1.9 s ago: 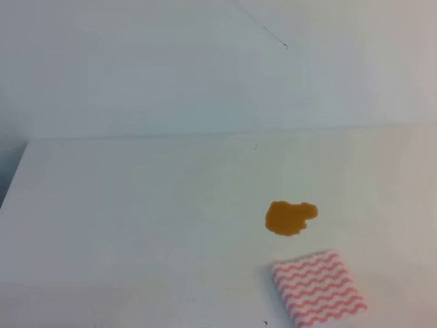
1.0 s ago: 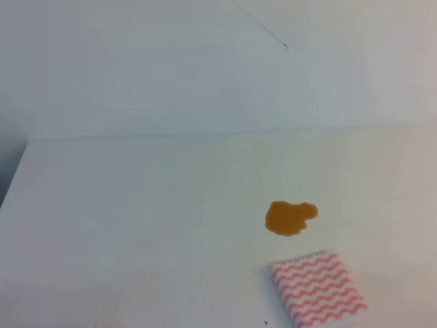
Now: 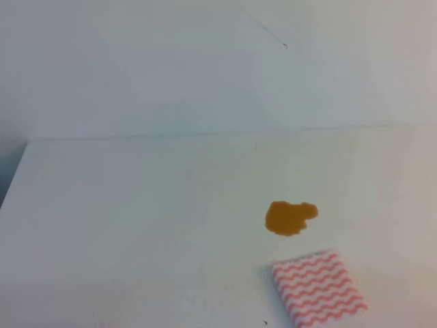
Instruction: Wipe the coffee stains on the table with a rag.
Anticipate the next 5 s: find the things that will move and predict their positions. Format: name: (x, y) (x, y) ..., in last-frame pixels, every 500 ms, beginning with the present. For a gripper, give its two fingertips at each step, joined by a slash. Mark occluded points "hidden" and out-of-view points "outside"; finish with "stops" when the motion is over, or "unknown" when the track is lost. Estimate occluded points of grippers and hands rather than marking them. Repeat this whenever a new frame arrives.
pink and white wavy-striped rag: (318, 288) (318, 288) (318, 288) (318, 288) (318, 288) (318, 288) (318, 288) (314, 284) (320, 251) (354, 206) (331, 215)
robot's right gripper: outside outside outside outside outside outside (392, 246)/(397, 242) (295, 296)/(325, 253) (299, 269)/(306, 259) (355, 195)/(358, 193) (323, 199)/(326, 198)

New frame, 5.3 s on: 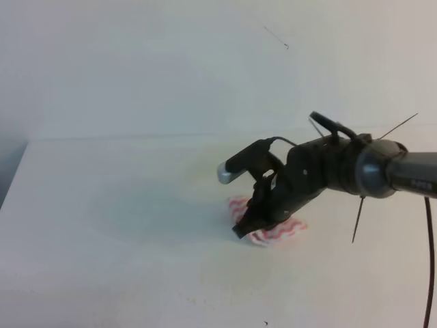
pink and white wavy-striped rag: (266, 221) (333, 235) (380, 229) (258, 287) (287, 214) (316, 228) (320, 237) stops
robot's right gripper: (265, 216)/(268, 214) (318, 236)/(321, 234) (355, 239)/(358, 238) (231, 280)/(234, 278) (252, 199)/(255, 196) (293, 195)/(325, 183) (341, 96)/(362, 87) outside outside outside outside

